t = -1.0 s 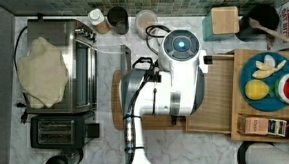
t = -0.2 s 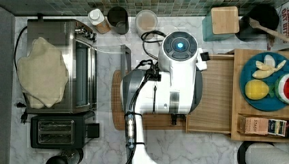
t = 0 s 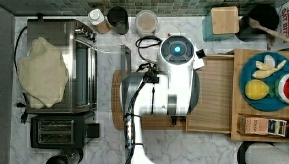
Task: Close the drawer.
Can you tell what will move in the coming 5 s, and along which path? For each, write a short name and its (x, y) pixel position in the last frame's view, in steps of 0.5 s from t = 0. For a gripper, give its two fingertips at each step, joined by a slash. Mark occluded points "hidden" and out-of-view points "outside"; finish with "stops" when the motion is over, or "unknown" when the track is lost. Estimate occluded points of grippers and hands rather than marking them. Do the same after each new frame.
wooden drawer with black handle: (212, 93) (212, 93) (212, 93) (212, 93) (212, 93) (214, 93) (225, 93) (239, 93) (256, 94) stops
gripper: (171, 79)/(167, 77) (165, 81)/(161, 80) (164, 85)/(160, 84) (162, 84)/(159, 83) (162, 90)/(159, 89) (172, 89)/(169, 89) (185, 89)/(182, 89) (204, 91)/(200, 91) (218, 90)/(215, 90) stops

